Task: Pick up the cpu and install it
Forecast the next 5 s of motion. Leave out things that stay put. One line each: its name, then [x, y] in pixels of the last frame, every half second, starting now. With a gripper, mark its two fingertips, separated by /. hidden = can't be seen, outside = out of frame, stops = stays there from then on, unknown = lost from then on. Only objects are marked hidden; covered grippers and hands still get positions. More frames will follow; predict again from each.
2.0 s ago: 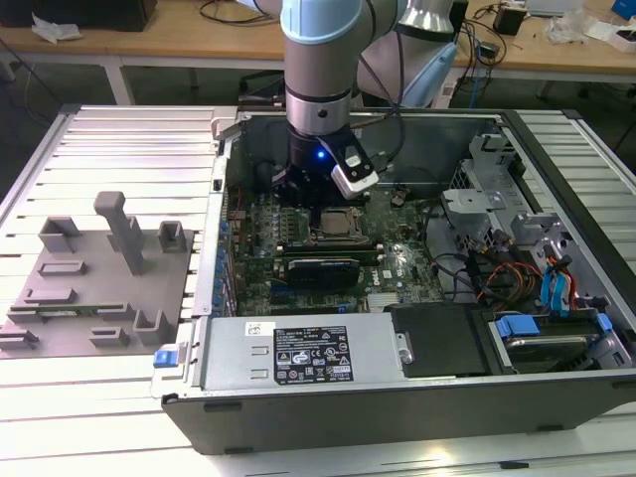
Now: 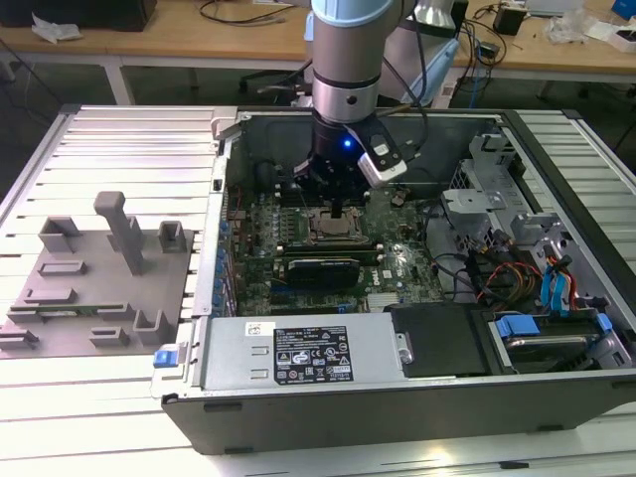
gripper: [336, 216]/[335, 216] [336, 217]/[335, 218] [337, 212]/[336, 212] [337, 211]/[336, 212] [336, 211]/[336, 211] [335, 211]/[335, 211] [333, 211]/[333, 211] [332, 211]/[331, 211] [332, 203]/[332, 203] [331, 203]/[330, 203] [322, 203]/[322, 203]

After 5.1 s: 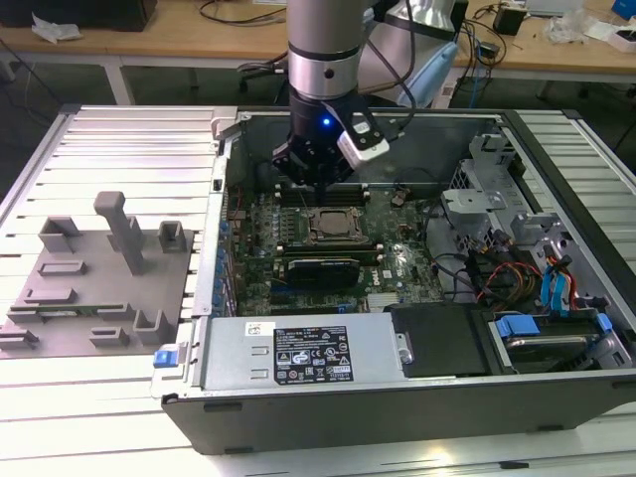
gripper: [321, 203]/[320, 203] [315, 203]/[315, 203] [314, 199]/[313, 199] [311, 198]/[310, 198] [304, 198]/[304, 198] [302, 194]/[301, 194] [292, 194]/[292, 194] [286, 193]/[286, 193] [284, 186]/[283, 186] stops

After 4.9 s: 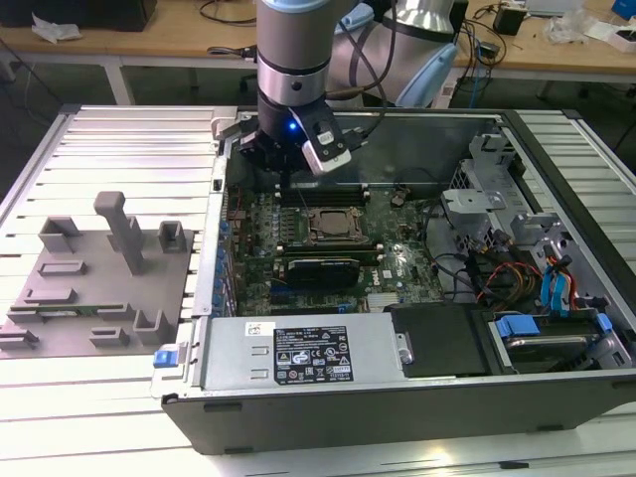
metal CPU socket lever: [302, 196] [303, 195] [305, 195] [306, 195] [307, 195] [309, 195] [312, 195] [315, 195] [319, 196] [323, 197] [327, 198]
gripper: [286, 186]/[285, 186] [289, 186]/[288, 186] [292, 186]/[291, 186] [298, 186]/[297, 186] [302, 186]/[301, 186] [304, 186]/[303, 186] [306, 186]/[306, 186] [311, 185]/[310, 185] [312, 186]/[312, 186] [313, 189]/[313, 189] [315, 190]/[315, 190]

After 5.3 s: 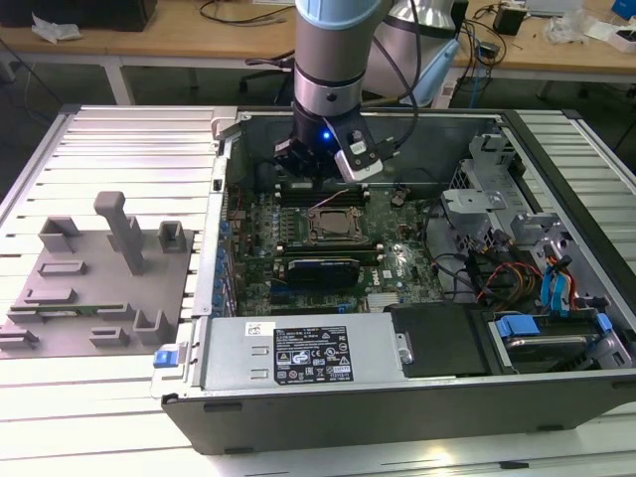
gripper: [317, 191]/[316, 191] [320, 193]/[320, 193] [322, 196]/[322, 196] [323, 197]/[323, 197] [327, 198]/[327, 198] [328, 199]/[328, 199] [328, 197]/[328, 197] [332, 195]/[331, 195] [335, 197]/[334, 197] [336, 200]/[335, 200] [337, 204]/[337, 204]

